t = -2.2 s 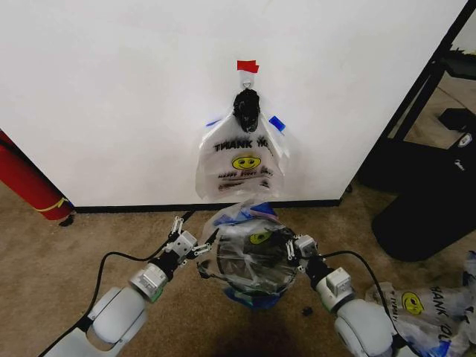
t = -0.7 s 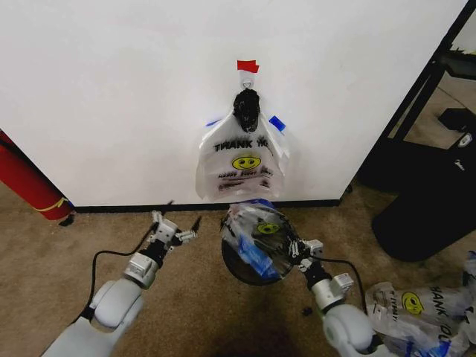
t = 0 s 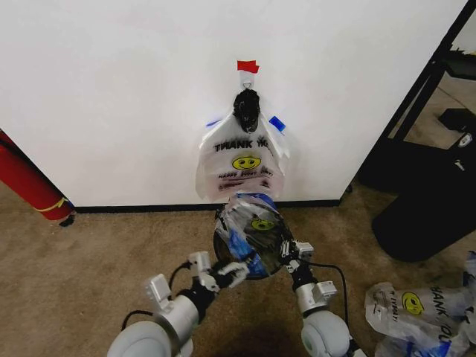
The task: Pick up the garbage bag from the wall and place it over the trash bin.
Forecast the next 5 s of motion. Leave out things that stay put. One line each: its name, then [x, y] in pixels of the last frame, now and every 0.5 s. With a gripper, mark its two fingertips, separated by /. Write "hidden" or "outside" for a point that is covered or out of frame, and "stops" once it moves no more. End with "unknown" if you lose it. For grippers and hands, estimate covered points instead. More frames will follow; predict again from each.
translucent smiley plastic bag: [253, 234] [249, 234] [257, 231] [261, 231] [261, 231] [254, 231] [247, 230] [242, 230] [242, 230] [242, 230] [237, 235]
red trash bin with black rim: [253, 239] [249, 237] [257, 234] [262, 231] [263, 228] [256, 226] [250, 224] [246, 224] [245, 225] [244, 227] [238, 232]
robot's left gripper: [231, 261]/[255, 255] [244, 259]/[262, 253] [249, 261]/[255, 259] [243, 258]/[243, 258] [210, 269]/[210, 269] [206, 262]/[207, 262] [195, 285]/[207, 290] [182, 261]/[209, 268] [188, 249]/[222, 258] [193, 247]/[227, 252] [233, 227]/[248, 231]
robot's right gripper: [282, 227]/[282, 227] [280, 225]/[280, 225] [285, 223]/[285, 223] [288, 224]/[288, 224] [298, 227]/[298, 227] [287, 230]/[287, 230] [279, 222]/[279, 222] [276, 226]/[275, 226] [278, 221]/[278, 220] [279, 222]/[279, 222] [265, 225]/[265, 225]

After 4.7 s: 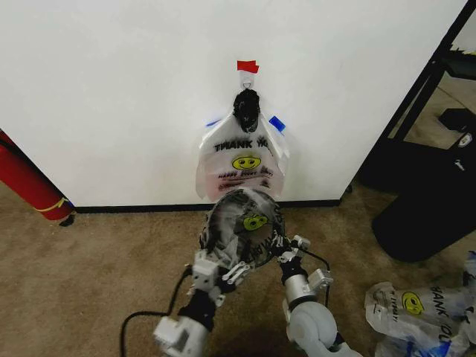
translucent smiley plastic bag: [242, 230] [234, 238] [227, 241] [223, 247] [218, 253] [214, 258] [211, 260] [210, 261] [212, 257] stops
red trash bin with black rim: [244, 228] [235, 235] [228, 237] [223, 240] [218, 242] [213, 245] [211, 249] [210, 250] [212, 247] [216, 240] [214, 238]
robot's left gripper: [217, 235]/[245, 242] [229, 227]/[237, 229] [226, 238]/[226, 238] [218, 234]/[218, 234] [213, 224]/[213, 224] [219, 227]/[219, 228] [226, 221]/[226, 221] [208, 208]/[208, 209] [217, 215]/[217, 215] [216, 232]/[216, 232] [207, 234]/[207, 234]
robot's right gripper: [275, 224]/[275, 224] [263, 224]/[263, 224] [259, 219]/[259, 219] [250, 225]/[250, 225] [244, 231]/[244, 231] [251, 221]/[251, 221] [246, 228]/[246, 228] [243, 235]/[243, 235] [243, 232]/[243, 232] [250, 225]/[250, 225] [242, 230]/[242, 230]

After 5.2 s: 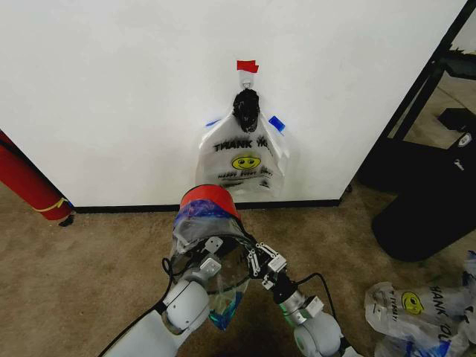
translucent smiley plastic bag: [210, 255] [217, 239] [226, 227] [235, 225] [236, 220] [234, 217] [234, 218] [239, 218] [243, 218] [242, 222] [244, 217]
red trash bin with black rim: [211, 239] [219, 230] [229, 223] [238, 219] [239, 216] [237, 215] [236, 216] [241, 216] [245, 215] [242, 221] [244, 217]
robot's left gripper: [208, 231]/[208, 231] [215, 238]/[215, 238] [205, 230]/[219, 239] [176, 231]/[205, 249] [169, 234]/[194, 250] [178, 238]/[205, 254] [171, 226]/[196, 241] [173, 245]/[199, 261] [178, 241]/[209, 252] [170, 233]/[198, 244] [184, 243]/[210, 258]
robot's right gripper: [240, 233]/[240, 233] [245, 227]/[245, 227] [259, 221]/[259, 221] [268, 219]/[268, 219] [270, 215]/[270, 215] [268, 214]/[268, 214] [261, 224]/[261, 224] [273, 216]/[273, 216] [275, 218]/[275, 218] [272, 226]/[272, 226] [272, 221]/[272, 221]

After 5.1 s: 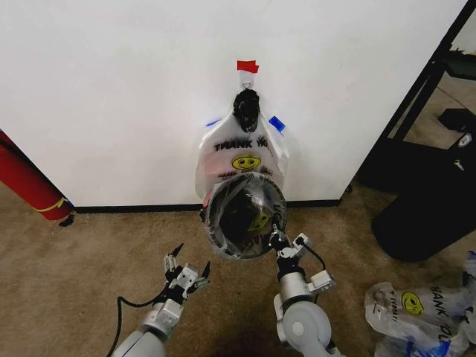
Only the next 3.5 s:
translucent smiley plastic bag: [244, 216] [257, 239] [245, 248] [243, 250] stops
red trash bin with black rim: [245, 216] [257, 239] [244, 248] [242, 251] [241, 255] stops
robot's left gripper: [183, 246]/[208, 262] [128, 217]/[156, 228] [138, 226]/[165, 237] [140, 228]/[166, 240] [141, 228]/[168, 240] [140, 229]/[167, 240] [141, 228]/[168, 239] [142, 167]/[178, 170]
robot's right gripper: [274, 219]/[274, 219] [288, 235]/[288, 235] [273, 252]/[273, 252] [278, 257]/[269, 250] [293, 268]/[271, 253] [296, 257]/[271, 254] [290, 225]/[270, 234] [372, 190]/[328, 195]

